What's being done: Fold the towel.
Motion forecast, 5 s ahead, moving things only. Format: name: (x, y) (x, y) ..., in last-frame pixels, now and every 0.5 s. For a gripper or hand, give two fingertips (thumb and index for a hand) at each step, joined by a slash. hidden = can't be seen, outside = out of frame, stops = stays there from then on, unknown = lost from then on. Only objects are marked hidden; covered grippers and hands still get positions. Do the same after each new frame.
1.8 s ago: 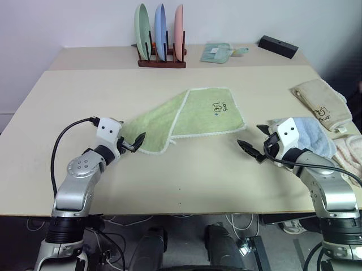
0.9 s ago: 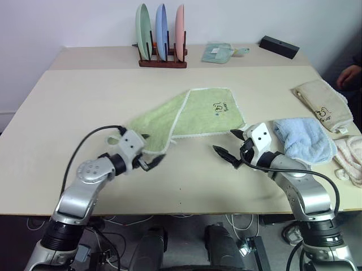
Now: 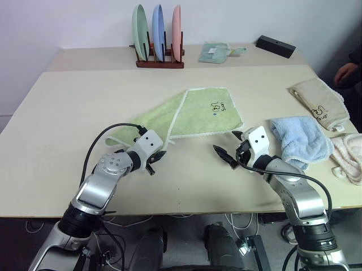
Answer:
green towel: (182, 119) (180, 119) (163, 127) (160, 127) (169, 117) (176, 95) (178, 105) (179, 133) stops
beige embroidered towel: (321, 104) (321, 104) (321, 104) (321, 104) (321, 104) (317, 102) stops
left gripper: (164, 149)/(166, 151) (123, 129)/(125, 130) (102, 132)/(104, 133) (97, 123)/(99, 124) (101, 99)/(104, 100) (99, 65)/(101, 67) (91, 92)/(94, 93) (100, 124)/(103, 126) (114, 112)/(117, 113) (115, 117)/(118, 119) (113, 108)/(126, 114)
right gripper: (213, 145)/(231, 132) (214, 143)/(232, 129) (216, 131)/(232, 112) (222, 117)/(232, 99) (239, 89)/(244, 80) (259, 56)/(261, 54) (264, 106)/(265, 103) (259, 142)/(260, 139) (252, 124)/(254, 121) (244, 123)/(246, 120) (245, 134)/(258, 127)
human hand: (339, 82)/(335, 85) (339, 81)/(336, 83) (339, 81)/(336, 83) (339, 81)/(336, 83) (338, 80)/(335, 82) (337, 79)/(334, 81) (333, 80)/(329, 82) stops

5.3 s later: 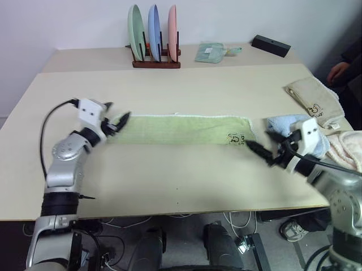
green towel: (180, 130) (180, 130) (181, 130) (188, 130) (188, 131) (187, 132) (186, 133) (186, 133) (188, 133) (179, 131) (161, 129)
left gripper: (112, 103)/(131, 112) (180, 142)/(189, 161) (174, 145)/(184, 163) (172, 141)/(183, 158) (169, 139)/(180, 156) (160, 143)/(173, 157) (147, 146)/(164, 154) (140, 145)/(158, 149) (148, 131)/(151, 134) (136, 132)/(140, 134) (148, 119)/(150, 121)
right gripper: (245, 141)/(265, 132) (238, 139)/(238, 134) (251, 138)/(253, 135) (229, 136)/(231, 133) (203, 137)/(211, 129) (203, 136)/(216, 123) (211, 128)/(214, 123) (201, 122)/(216, 106) (197, 129)/(213, 107) (195, 137)/(210, 114) (194, 141)/(209, 118)
human hand: (332, 80)/(329, 82) (333, 80)/(330, 82) (334, 80)/(331, 82) (336, 79)/(332, 82) (340, 81)/(336, 83) (344, 84)/(341, 86) outside outside (352, 82)/(348, 83) (348, 81)/(344, 83) (351, 85)/(347, 86)

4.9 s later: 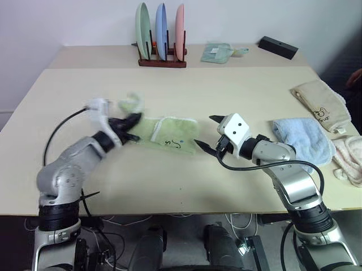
green towel: (158, 129) (173, 132) (174, 133) (173, 133) (171, 136) (171, 134) (172, 134) (147, 112) (103, 110) (92, 113) (86, 115)
beige embroidered towel: (321, 104) (321, 104) (321, 104) (321, 104) (321, 104) (321, 104) (322, 105) (317, 97) (321, 97) (328, 98) (330, 97)
left gripper: (139, 113)/(141, 115) (182, 140)/(183, 142) (176, 132)/(186, 144) (154, 114)/(156, 116) (158, 130)/(163, 132) (134, 127)/(152, 128) (166, 134)/(169, 135) (137, 117)/(140, 119) (97, 110)/(109, 112) (85, 110)/(108, 111) (105, 113)/(131, 117)
right gripper: (194, 140)/(209, 117) (196, 144)/(212, 123) (197, 138)/(210, 121) (187, 121)/(188, 119) (175, 139)/(179, 133) (184, 137)/(199, 115) (180, 157)/(192, 130) (183, 160)/(195, 134) (191, 156)/(204, 131) (200, 150)/(214, 127) (210, 143)/(226, 123)
human hand: (351, 85)/(347, 86) outside outside (347, 83)/(343, 85) (333, 78)/(329, 80) (336, 77)/(331, 79) (336, 91)/(326, 88) (336, 81)/(320, 84) (339, 83)/(327, 84) (340, 87)/(328, 86) (339, 88)/(328, 85)

